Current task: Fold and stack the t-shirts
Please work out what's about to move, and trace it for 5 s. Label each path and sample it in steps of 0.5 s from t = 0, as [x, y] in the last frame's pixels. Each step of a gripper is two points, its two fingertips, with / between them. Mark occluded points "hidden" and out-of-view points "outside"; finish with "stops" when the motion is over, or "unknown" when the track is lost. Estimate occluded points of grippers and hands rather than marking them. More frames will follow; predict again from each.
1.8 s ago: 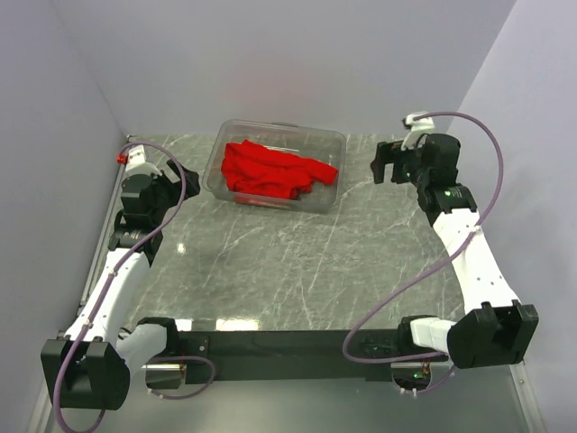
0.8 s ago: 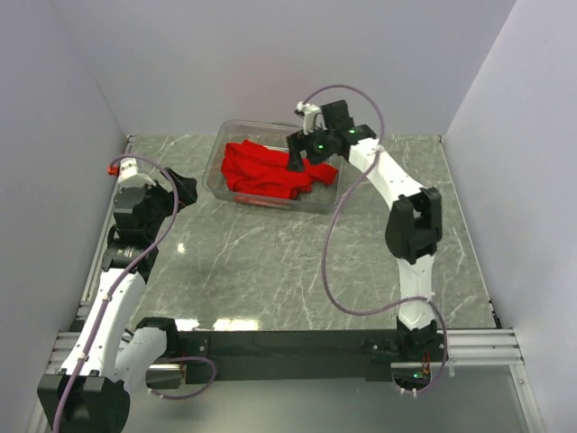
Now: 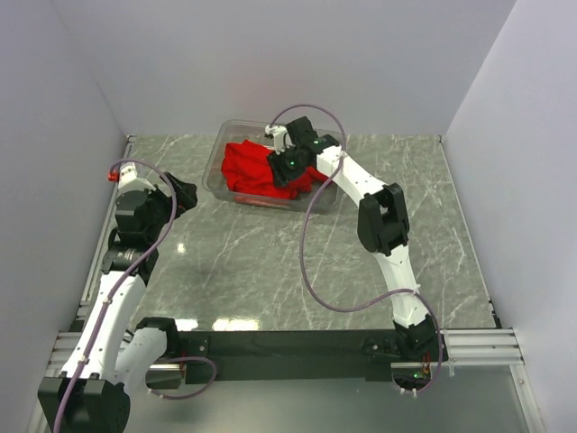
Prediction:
red t-shirt: [272, 170] [272, 170] [293, 159] [314, 147] [306, 201] [299, 239] [298, 245] stops
clear plastic bin: [276, 166] [276, 166] [276, 166] [276, 166] [276, 166] [276, 166] [276, 166] [276, 166] [275, 164] [249, 169] [208, 177]
robot's left gripper: [167, 198]/[193, 185] [166, 198]/[192, 185] [166, 199]/[192, 186] [166, 200]/[192, 187] [165, 199]/[191, 187] [170, 200]/[196, 188] [190, 184]/[213, 172] [196, 173]/[216, 167] [209, 165]/[218, 164] [203, 178]/[206, 177] [160, 217]/[162, 214]
robot's right gripper: [274, 187]/[283, 180] [272, 168]/[272, 168] [290, 61]/[290, 61] [328, 14]/[328, 14] [313, 119]/[313, 119] [310, 216]/[326, 188] [332, 197]/[353, 180] [340, 194]/[361, 180] [346, 190]/[367, 179] stops

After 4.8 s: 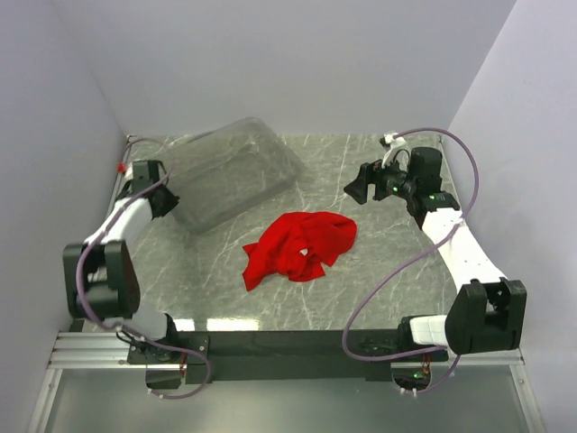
red t-shirt: [298, 245] [298, 245] [298, 245] [298, 245] [298, 245] [299, 244] [299, 236] [292, 228] [290, 232] stops
clear plastic bin: [225, 175] [175, 180] [143, 183] stops
robot's left gripper: [171, 206]/[173, 204] [157, 233]/[157, 230] [147, 239]/[147, 236] [146, 241]/[147, 213] [153, 220]/[169, 194] [235, 203]/[261, 199] [243, 205]/[269, 204] [235, 204]/[262, 203] [272, 196]/[296, 196] [300, 215]/[320, 216] [299, 218]/[306, 219]
robot's right gripper: [345, 187]/[366, 178] [344, 184]/[364, 175] [344, 184]/[364, 175] [344, 188]/[363, 176] [339, 229]/[344, 204] [327, 235]/[332, 222] [322, 192]/[322, 192] [296, 119]/[303, 116] [328, 149]/[344, 140] [341, 198]/[355, 188] [353, 198]/[367, 190]

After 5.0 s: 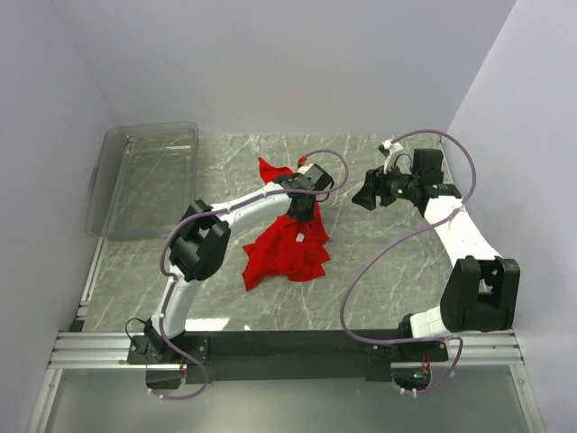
red t-shirt: [289, 234] [288, 231] [273, 221] [261, 219] [261, 219] [262, 219] [265, 216] [286, 204] [293, 202] stops
robot's left gripper: [299, 218]/[304, 218] [280, 205]/[280, 205] [230, 188]/[230, 188] [203, 150]/[226, 143] [208, 227]/[229, 218] [229, 264]/[246, 256] [236, 252]/[236, 252] [231, 212]/[231, 212] [233, 191]/[233, 191] [227, 240]/[241, 232] [246, 245]/[256, 240]
robot's right gripper: [353, 199]/[367, 191] [352, 204]/[365, 195] [342, 216]/[354, 206] [324, 235]/[331, 220] [306, 251]/[313, 235] [302, 251]/[310, 240] [317, 229]/[317, 229] [362, 164]/[362, 164] [352, 195]/[364, 181] [355, 235]/[363, 222] [359, 236]/[364, 230]

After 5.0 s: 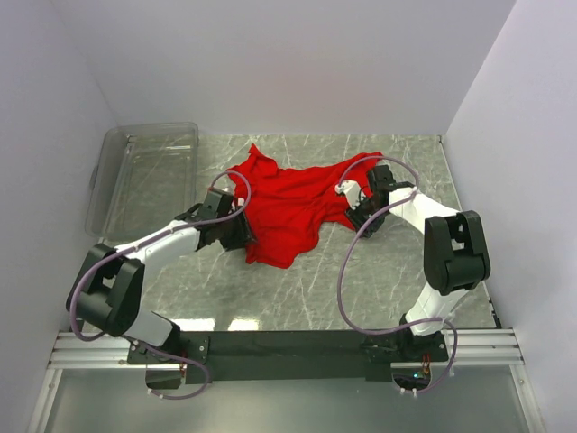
robot's left gripper: [246, 245]/[256, 240] [245, 243]/[245, 243] [224, 247]/[225, 246] [213, 241]/[227, 234] [240, 269]/[252, 265] [240, 263]/[253, 260] [247, 257]/[248, 257] [249, 254]/[249, 254] [263, 236]/[263, 236] [265, 232]/[265, 232] [243, 190]/[260, 179]
robot's right gripper: [359, 236]/[364, 230] [376, 239]/[376, 239] [373, 246]/[380, 237] [351, 246]/[356, 236] [347, 247]/[352, 237] [348, 246]/[354, 236] [348, 246]/[354, 235] [349, 244]/[355, 234] stops

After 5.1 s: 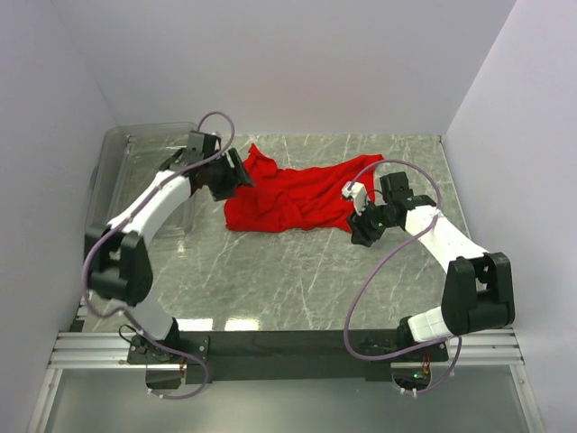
red t-shirt: [297, 193] [297, 193] [297, 193] [297, 193] [297, 193] [299, 197] [302, 207] [303, 211] stops
robot's left gripper: [236, 195]/[254, 185] [223, 210]/[241, 204] [224, 210]/[234, 207] [229, 208]/[229, 208] [227, 209]/[227, 209] [219, 214]/[219, 214] [217, 235]/[217, 235] [227, 246]/[227, 246] [228, 246]/[228, 246] [228, 252]/[228, 252] [223, 256]/[223, 256]
robot's right gripper: [352, 241]/[358, 231] [355, 235]/[362, 226] [355, 235]/[362, 226] [361, 233]/[368, 224] [359, 237]/[364, 230] [392, 221]/[392, 221] [410, 239]/[410, 238] [398, 243]/[407, 236] [393, 268]/[400, 258] [395, 260]/[395, 260] [416, 236]/[416, 236]

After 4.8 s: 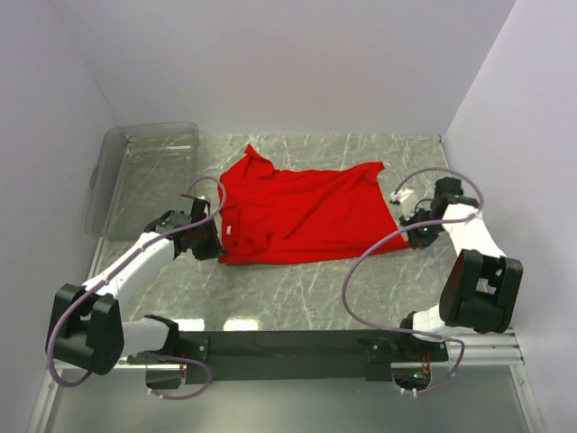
red t-shirt: [304, 212] [304, 212] [305, 221] [305, 221] [305, 221] [303, 216] [301, 207] [305, 227] [309, 238] [309, 232] [307, 223]
robot's left gripper: [225, 254]/[225, 254] [221, 261]/[221, 261] [214, 279]/[230, 271] [217, 266]/[233, 258] [228, 267]/[228, 267] [219, 253]/[219, 253] [209, 230]/[209, 230] [219, 295]/[219, 295] [221, 302]/[221, 302] [221, 296]/[221, 296] [191, 210]/[191, 210]
robot's right gripper: [410, 245]/[410, 245] [417, 240]/[417, 240] [413, 257]/[413, 257] [410, 257]/[410, 257] [410, 256]/[410, 256] [412, 240]/[412, 240] [415, 226]/[415, 226] [418, 282]/[418, 282] [425, 292]/[425, 292] [426, 285]/[426, 285] [434, 202]/[434, 202]

